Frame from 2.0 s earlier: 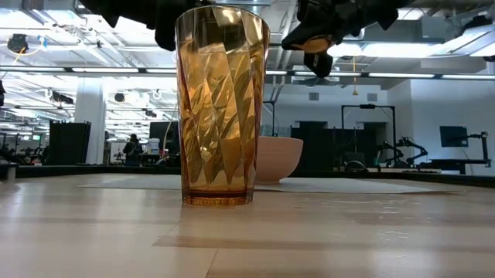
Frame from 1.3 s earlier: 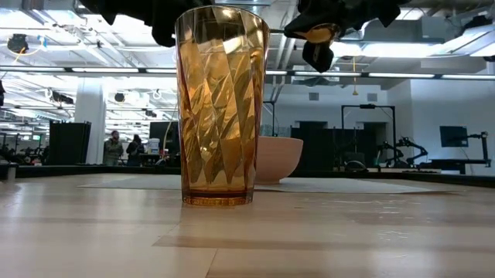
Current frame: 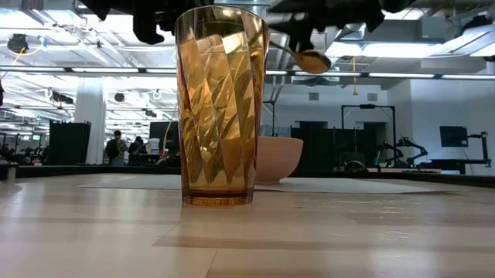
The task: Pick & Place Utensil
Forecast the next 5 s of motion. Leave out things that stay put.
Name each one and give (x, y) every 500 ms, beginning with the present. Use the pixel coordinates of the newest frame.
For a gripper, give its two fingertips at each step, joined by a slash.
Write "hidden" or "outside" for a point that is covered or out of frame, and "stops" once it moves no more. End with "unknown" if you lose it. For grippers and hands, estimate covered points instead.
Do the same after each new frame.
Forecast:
golden spoon: (280, 48) (249, 101) hidden hidden hidden hidden hidden hidden hidden hidden (237, 144)
amber drinking glass: (220, 104) (220, 104) (220, 104) (220, 104) (220, 104) (220, 104) (215, 104) (211, 105) (219, 99) (272, 88) (352, 89)
robot's left gripper: (237, 28)/(236, 28) (225, 78)/(225, 78) (223, 110)/(222, 110) (229, 94)/(226, 96) (218, 23)/(212, 19) (205, 16)/(199, 10) stops
robot's right gripper: (285, 5)/(282, 16) outside/(292, 6) (283, 17)/(280, 28) (284, 17)/(280, 27) (286, 5)/(281, 17) outside outside outside (258, 24)/(246, 33) outside (368, 62)/(368, 62)

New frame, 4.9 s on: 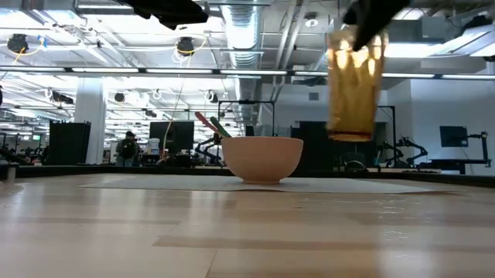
amber drinking glass: (355, 83) (339, 110) (331, 128) (330, 135) (328, 141) stops
robot's left gripper: (206, 18)/(200, 12) (209, 24)/(204, 19) (209, 26)/(205, 21) (209, 26)/(205, 21) (208, 28)/(205, 20) (91, 96)/(93, 83) outside outside outside (13, 183)/(13, 183) (105, 113)/(105, 113)
robot's right gripper: (364, 49)/(363, 50) (338, 88)/(338, 88) (325, 105)/(325, 105) (318, 121)/(318, 122) (321, 103)/(321, 106) (330, 58)/(329, 62) (326, 30)/(322, 36) (299, 55)/(295, 61) (287, 72)/(284, 77) (286, 71)/(282, 76) (281, 62)/(277, 67)

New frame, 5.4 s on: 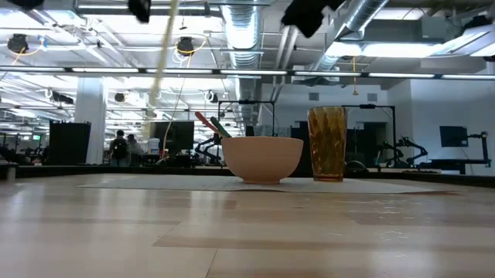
yellow straw: (161, 65) (227, 62) (269, 66) (269, 65) (270, 62) (270, 62) (270, 62) (270, 62) (271, 65) (288, 61) (332, 65)
robot's right gripper: (301, 9)/(297, 15) (311, 19)/(307, 24) (297, 18)/(292, 22) (293, 18)/(288, 23) (288, 10)/(285, 15) (285, 9)/(284, 12) (284, 8)/(284, 9) (284, 9)/(284, 9) (281, 26)/(281, 26) (298, 4)/(298, 4) (340, 23)/(340, 23)

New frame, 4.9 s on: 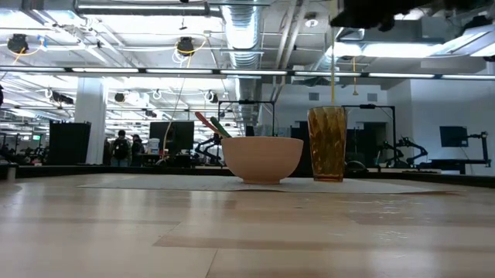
yellow straw: (333, 59) (330, 89) (329, 113) (338, 113) stops
robot's left gripper: outside outside outside outside outside (130, 11)/outside (119, 11)/outside (125, 26)/(122, 13) (129, 26)/(123, 13) (133, 51)/(129, 40) (133, 58)/(128, 49)
robot's right gripper: (338, 18)/(338, 18) (326, 49)/(326, 49) (318, 56)/(323, 56) (335, 6)/(342, 9) outside (392, 4)/(389, 11) (401, 28)/(398, 34) (386, 62)/(385, 67) (383, 64)/(381, 69) (382, 71)/(380, 76) (381, 82)/(380, 86)

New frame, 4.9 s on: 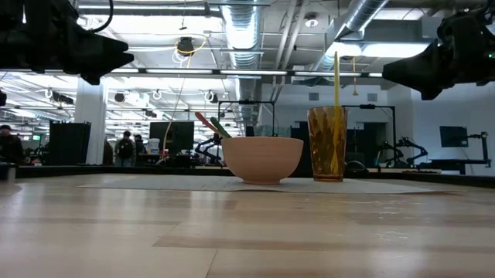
robot's left gripper: (133, 57)/(127, 48) (135, 65)/(130, 58) (139, 86)/(134, 81) stops

